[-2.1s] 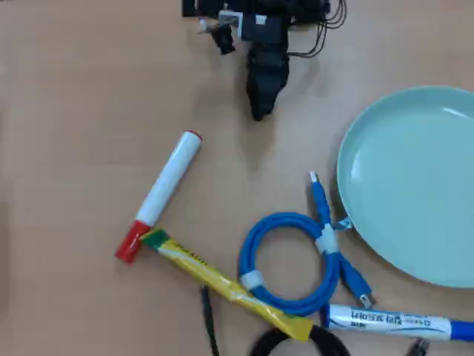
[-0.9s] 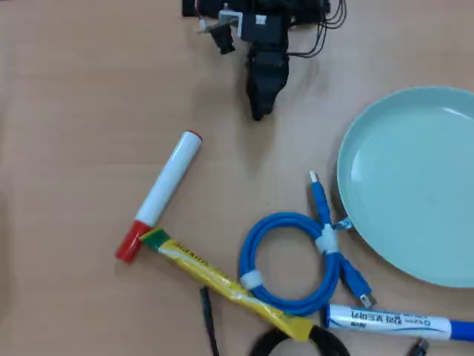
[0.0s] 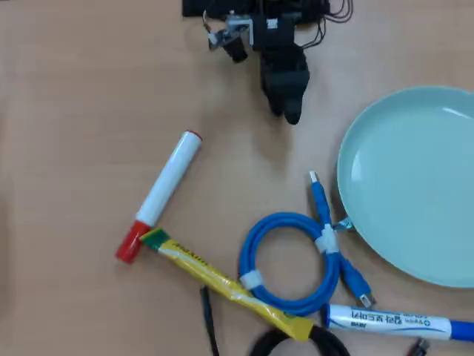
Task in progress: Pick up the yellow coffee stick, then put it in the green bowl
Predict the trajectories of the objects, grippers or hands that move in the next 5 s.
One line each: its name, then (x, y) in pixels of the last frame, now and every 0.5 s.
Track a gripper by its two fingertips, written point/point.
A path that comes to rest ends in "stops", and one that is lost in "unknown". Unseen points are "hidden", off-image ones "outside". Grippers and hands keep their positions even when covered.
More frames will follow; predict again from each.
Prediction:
black robot gripper: (278, 115)/(293, 123) (287, 108)/(302, 130) (264, 138)/(270, 161) (241, 168)/(238, 193) (224, 194)/(215, 221) (222, 210)/(213, 237) (220, 227)/(212, 254) (219, 237)/(210, 264) (218, 244)/(208, 272) (218, 246)/(209, 275) (221, 245)/(213, 273)

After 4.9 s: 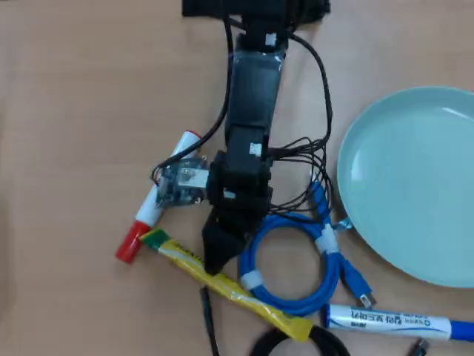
coiled blue USB cable: (301, 258) (301, 258) (301, 258) (301, 258) (301, 258) (301, 258) (301, 258) (301, 258) (301, 258) (301, 258) (308, 249)
black robot gripper: (221, 245)/(212, 273) (224, 245)/(216, 271) (225, 248)/(218, 276) (219, 248)/(211, 278) (214, 249)/(205, 279) (208, 249)/(199, 281) (208, 248)/(199, 279) (210, 245)/(201, 276) (210, 245)/(201, 276) (210, 249)/(201, 280) (213, 254)/(209, 269)

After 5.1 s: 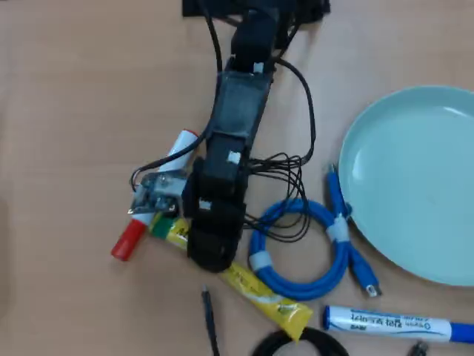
yellow coffee stick: (230, 274) (235, 268) (257, 243) (331, 189) (458, 121) (473, 162) (473, 195) (473, 199) (473, 202) (473, 206) (472, 180)
green bowl: (444, 185) (447, 183) (452, 181) (456, 179) stops
coiled blue USB cable: (310, 246) (314, 239) (320, 229) (323, 223) stops
black robot gripper: (214, 254)/(211, 266) (218, 251)/(216, 259) (243, 226)/(242, 234) (322, 175)/(326, 183) (455, 115)/(463, 122) (473, 154)/(473, 161) (473, 192)/(473, 200) (473, 197)/(473, 204) (466, 200)/(471, 207) (468, 204)/(470, 212) (457, 178)/(461, 187)

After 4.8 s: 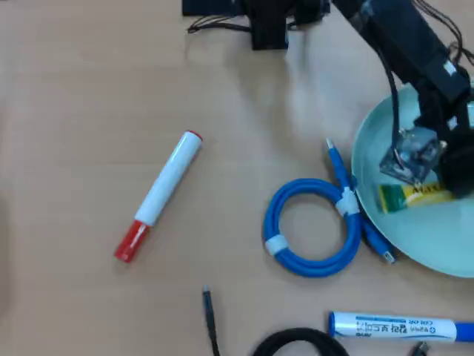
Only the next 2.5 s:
yellow coffee stick: (473, 188) (470, 168) (469, 162) (467, 155) stops
black robot gripper: (459, 186)/(463, 194) (453, 167)/(457, 176) (447, 152)/(456, 165) (440, 137)/(454, 155) (387, 133)/(399, 151) (323, 132)/(329, 149)

